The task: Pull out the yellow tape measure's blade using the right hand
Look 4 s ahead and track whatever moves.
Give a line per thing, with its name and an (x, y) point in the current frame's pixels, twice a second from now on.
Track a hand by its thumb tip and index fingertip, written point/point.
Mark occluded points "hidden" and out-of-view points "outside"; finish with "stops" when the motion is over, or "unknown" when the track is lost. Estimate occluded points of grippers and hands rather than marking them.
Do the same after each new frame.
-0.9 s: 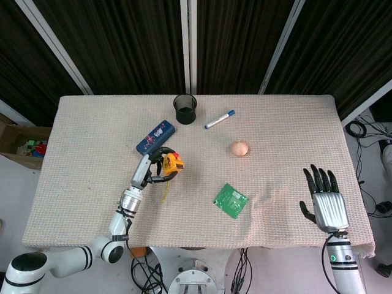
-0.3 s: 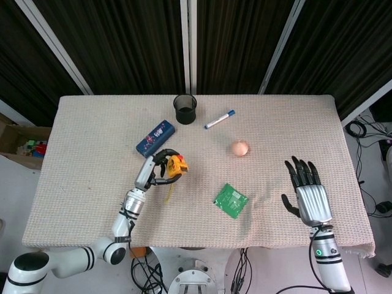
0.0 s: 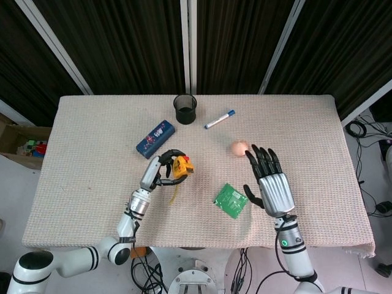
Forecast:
yellow tape measure: (182, 167) (187, 165) (189, 166) (187, 166) (186, 166) (185, 166) (178, 165) (167, 166) (160, 168)
left robot hand: (187, 175)/(185, 155) (192, 175)/(190, 154) (193, 175)/(192, 154) (191, 175)/(190, 154) (191, 175)/(189, 154) (190, 175)/(188, 154) (183, 174)/(181, 154) (171, 175)/(171, 154) (165, 178)/(165, 157)
right robot hand: (245, 185)/(246, 151) (203, 176)/(202, 155) (198, 175)/(197, 159) (195, 174)/(195, 162) (195, 169)/(195, 166) (197, 167)/(196, 165) (210, 156)/(209, 154) (238, 141)/(236, 139) (269, 133)/(267, 130)

